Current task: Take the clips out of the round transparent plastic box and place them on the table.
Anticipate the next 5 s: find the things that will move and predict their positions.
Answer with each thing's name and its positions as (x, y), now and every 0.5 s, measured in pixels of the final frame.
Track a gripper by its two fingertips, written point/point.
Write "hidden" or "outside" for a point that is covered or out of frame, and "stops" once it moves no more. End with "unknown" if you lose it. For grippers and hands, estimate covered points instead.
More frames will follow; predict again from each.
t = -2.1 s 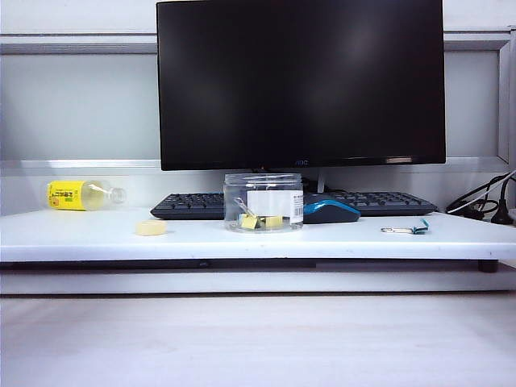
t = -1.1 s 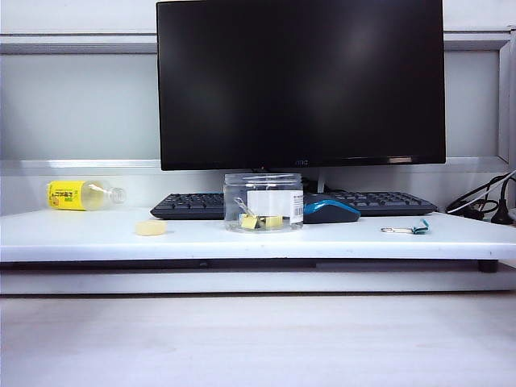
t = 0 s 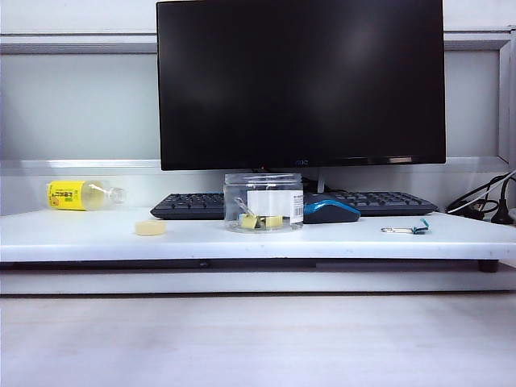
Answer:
round transparent plastic box: (264, 202) (264, 202) (264, 202) (264, 202) (264, 202) (264, 202) (256, 203) (243, 204) (234, 204) (226, 205) (227, 205)
yellow binder clip: (272, 221) (272, 221) (272, 221) (272, 221) (272, 221) (272, 221) (267, 221) (256, 222) (248, 222) (241, 223) (242, 223)
yellow binder clip: (248, 217) (248, 217) (248, 217) (248, 217) (248, 217) (248, 217) (242, 218) (231, 220) (222, 220) (213, 221) (214, 221)
yellow binder clip: (248, 219) (248, 219) (248, 219) (248, 219) (248, 219) (248, 219) (242, 219) (232, 219) (223, 220) (216, 220) (217, 220)
robot's left gripper: outside (152, 68)/(187, 14) (216, 125)/(267, 116) (259, 136)/(298, 127) (249, 169)/(285, 165) (256, 166)/(287, 165) (251, 179)/(277, 183) (244, 189)/(267, 198) (237, 205)/(257, 215) (243, 215)/(263, 224) (242, 221)/(262, 230)

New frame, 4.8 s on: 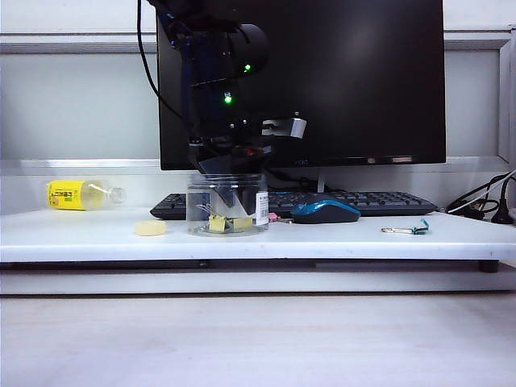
round transparent plastic box: (227, 205) (227, 205) (220, 204) (210, 203) stops
yellow binder clip: (242, 223) (241, 223) (235, 222) (225, 221) (227, 220) (227, 220) (227, 220) (227, 221) (223, 222) stops
yellow binder clip: (214, 221) (214, 221) (209, 220) (200, 219) stops
yellow binder clip: (217, 220) (216, 220) (211, 219) (201, 218) (203, 218) (203, 218) (203, 218) (202, 219) (197, 219) stops
robot's left gripper: (243, 217)/(262, 226) (237, 221)/(256, 231) (230, 213)/(249, 223) (220, 212)/(240, 221) (232, 191)/(253, 197) (220, 197)/(240, 202) (226, 202)/(243, 205) (228, 216)/(245, 218) (226, 224)/(243, 226) (227, 232)/(239, 235) (230, 231)/(238, 233)

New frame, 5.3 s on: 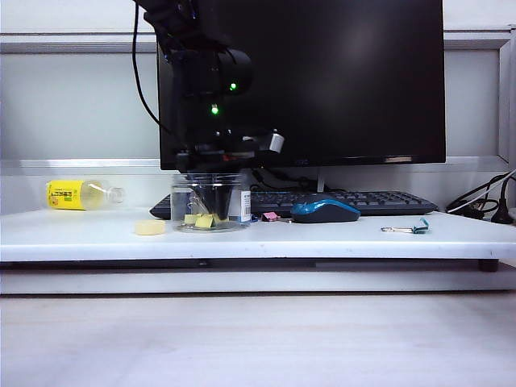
yellow binder clip: (222, 219) (222, 219) (222, 219) (222, 219) (219, 220) (218, 220) (218, 218) (218, 199) (222, 220) stops
robot's left gripper: (229, 226)/(235, 227) (229, 200)/(235, 201) (225, 180)/(236, 181) (229, 208)/(240, 210) (221, 222)/(236, 226) (223, 230)/(234, 233) (227, 229)/(234, 231) (225, 195)/(232, 196) (235, 153)/(242, 153) (226, 200)/(238, 202) (215, 216)/(227, 220)

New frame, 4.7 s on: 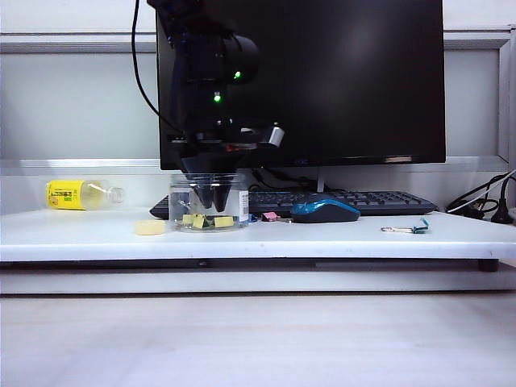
yellow binder clip: (223, 221) (222, 221) (221, 222) (227, 222) (237, 221) (236, 222) (236, 222) (234, 222) (227, 222) (231, 221) (239, 220)
yellow binder clip: (198, 218) (198, 218) (194, 219) (198, 219) (207, 219) (205, 219) (203, 219) (202, 219) (199, 218) (203, 219) (210, 219)
yellow binder clip: (190, 219) (189, 219) (185, 220) (188, 220) (196, 220) (195, 220) (194, 220) (193, 220) (191, 219) (196, 219) (205, 219)
robot's left gripper: (219, 214)/(231, 218) (217, 219)/(229, 222) (217, 229)/(230, 231) (227, 233)/(239, 235) (241, 232)/(246, 232) (228, 235)/(240, 236) (226, 235)/(233, 236) (225, 236)/(226, 236) (214, 234)/(226, 237) (226, 243)/(233, 244) (241, 242)/(241, 242)

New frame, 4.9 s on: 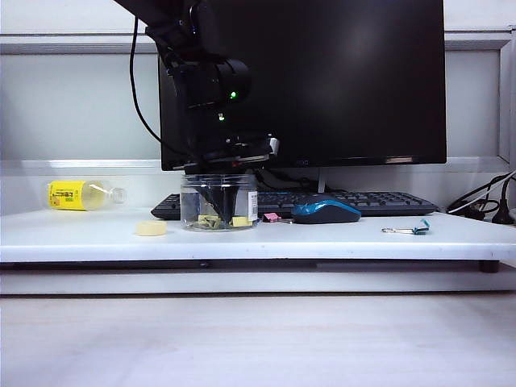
round transparent plastic box: (218, 202) (214, 203) (212, 203) (212, 203) (212, 203) (212, 203) (212, 203) (207, 203) (201, 203) stops
yellow binder clip: (239, 220) (235, 218) (227, 206) (227, 199) (219, 215) (217, 220) (217, 221) (213, 221) (212, 221) (215, 205) (217, 171)
yellow binder clip: (210, 219) (204, 219) (202, 219) (202, 219) (202, 219) (201, 219) (201, 219) (195, 219) stops
yellow binder clip: (206, 219) (201, 219) (199, 219) (199, 219) (199, 219) (199, 219) (199, 219) (194, 219) (188, 219) stops
robot's left gripper: (241, 244)/(242, 244) (234, 226)/(235, 226) (235, 203)/(236, 203) (235, 178)/(235, 178) (234, 158)/(235, 158) (223, 176)/(231, 175) (221, 215)/(234, 215) (216, 219)/(231, 220) (212, 230)/(226, 233) (217, 233)/(222, 234) (218, 184)/(224, 184)

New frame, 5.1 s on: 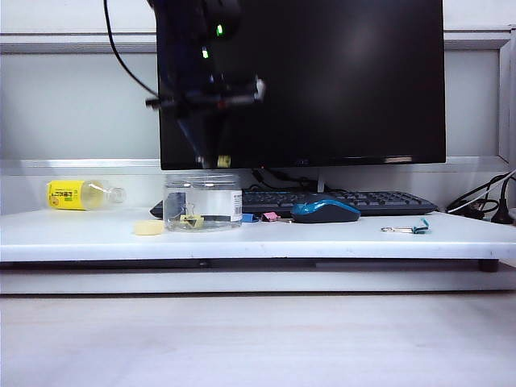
round transparent plastic box: (202, 202) (202, 202) (202, 202) (193, 202) (193, 202) (193, 202) (193, 202) (193, 202) (193, 202) (193, 202) (185, 203)
yellow binder clip: (218, 161) (262, 142) (291, 188) (289, 223) stops
yellow binder clip: (193, 219) (193, 219) (192, 218) (186, 218) (186, 218) (186, 218) (186, 218) (186, 218) (186, 218) (186, 218) (177, 219)
yellow binder clip: (189, 219) (189, 219) (188, 219) (185, 219) (185, 219) (185, 219) (185, 219) (185, 219) (185, 219) (185, 219) (176, 220)
robot's left gripper: (217, 177)/(223, 177) (270, 142)/(276, 141) (294, 198)/(300, 198) (287, 230)/(307, 232) (284, 152)/(303, 151) (184, 153)/(201, 154) (193, 195)/(212, 195) (192, 199)/(212, 199) (189, 203)/(209, 202) (189, 205)/(209, 204) (187, 223)/(208, 224)

